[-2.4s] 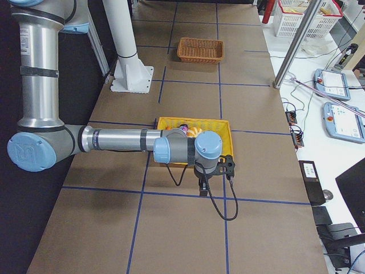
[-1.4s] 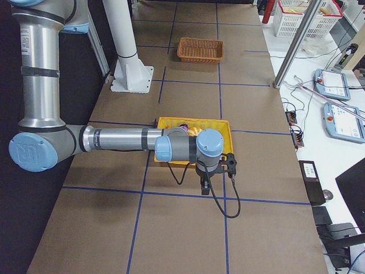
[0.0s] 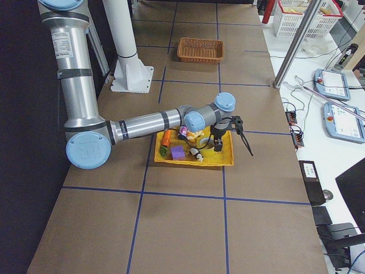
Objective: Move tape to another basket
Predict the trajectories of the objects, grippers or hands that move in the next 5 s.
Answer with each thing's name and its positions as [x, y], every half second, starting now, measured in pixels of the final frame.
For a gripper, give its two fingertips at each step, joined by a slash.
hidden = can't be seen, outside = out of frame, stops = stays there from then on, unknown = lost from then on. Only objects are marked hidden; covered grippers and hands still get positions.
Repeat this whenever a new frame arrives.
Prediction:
yellow tape roll: [206, 143] [206, 143] [206, 143] [206, 143] [208, 140] [215, 131] [219, 116] [218, 99] [213, 86] [209, 77] [205, 68]
robot's left gripper: outside/[204, 2] outside/[204, 2] outside/[204, 2] outside/[204, 2] outside/[204, 2] outside/[205, 2] outside/[208, 1] [215, 3]/[215, 8] [215, 19]/[217, 22] [211, 30]/[216, 30] [206, 31]/[211, 28]
robot's right gripper: [213, 135]/[216, 150] [209, 139]/[212, 153] [208, 145]/[211, 158] [208, 147]/[211, 159] [210, 151]/[211, 154] [216, 142]/[217, 145] [220, 121]/[220, 124] [216, 100]/[216, 104] [211, 87]/[210, 91] [206, 78]/[205, 81] [202, 74]/[202, 77]

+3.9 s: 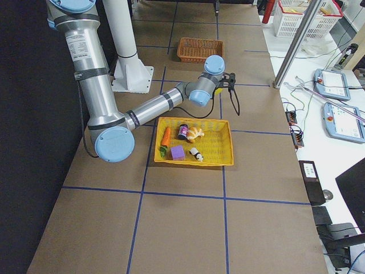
yellow tape roll: [214, 89] [210, 80] [206, 71] [202, 62] [197, 55] [187, 50] [177, 45] [173, 44] [171, 44] stops
robot's left gripper: [215, 14]/[216, 18] [212, 29]/[216, 30] [207, 32]/[213, 29] [202, 30]/[209, 25] [198, 32]/[205, 25] [191, 36]/[197, 27] [184, 38]/[190, 28] [179, 40]/[186, 30] [175, 41]/[182, 31] [173, 43]/[180, 32] [172, 43]/[180, 32]
robot's right gripper: [212, 90]/[211, 94] [208, 80]/[207, 83] [203, 74]/[202, 78] [201, 71]/[200, 74] [196, 63]/[195, 66] [186, 54]/[185, 57] [176, 51]/[175, 54] [171, 49]/[170, 52] stops

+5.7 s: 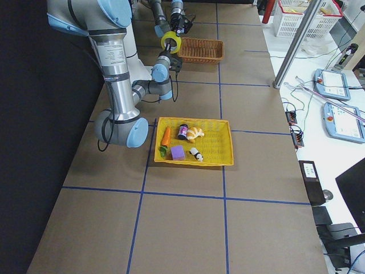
yellow tape roll: [171, 42] [173, 40] [175, 37] [184, 36] [195, 36] [199, 36] [201, 37] [202, 38] [201, 42] [198, 46] [196, 51]
robot's left gripper: [174, 42]/[178, 36] [175, 40]/[176, 38] [177, 36]/[179, 34] [187, 34]/[189, 31] [196, 38]/[197, 37] [206, 38]/[206, 38] [208, 39]/[208, 39] [203, 43]/[202, 44] [196, 46]/[195, 47] [195, 49]/[195, 50] [199, 45]/[198, 50]
robot's right gripper: [170, 47]/[168, 51] [171, 43]/[167, 56] [172, 44]/[169, 57] [183, 49]/[181, 64] [203, 63]/[203, 79] [216, 79]/[218, 93] [218, 92]/[222, 104] [216, 100]/[222, 111] [217, 114]/[223, 127] [217, 135]/[224, 150] [214, 147]/[221, 164]

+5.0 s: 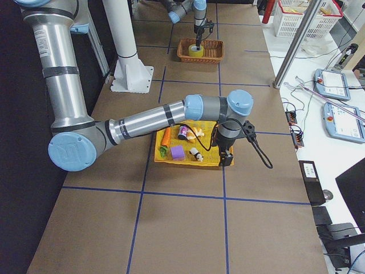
robot's left gripper: [199, 45]/[198, 50] [210, 31]/[209, 37] [214, 16]/[212, 22] [211, 5]/[209, 10] outside/[208, 4] outside/[206, 0] stops
robot's right gripper: [214, 147]/[221, 164] [207, 162]/[214, 181] [207, 177]/[212, 197] [209, 177]/[214, 197] [210, 177]/[214, 198] [210, 178]/[214, 198] [208, 181]/[212, 201] [211, 183]/[213, 204] [217, 179]/[218, 201] stops

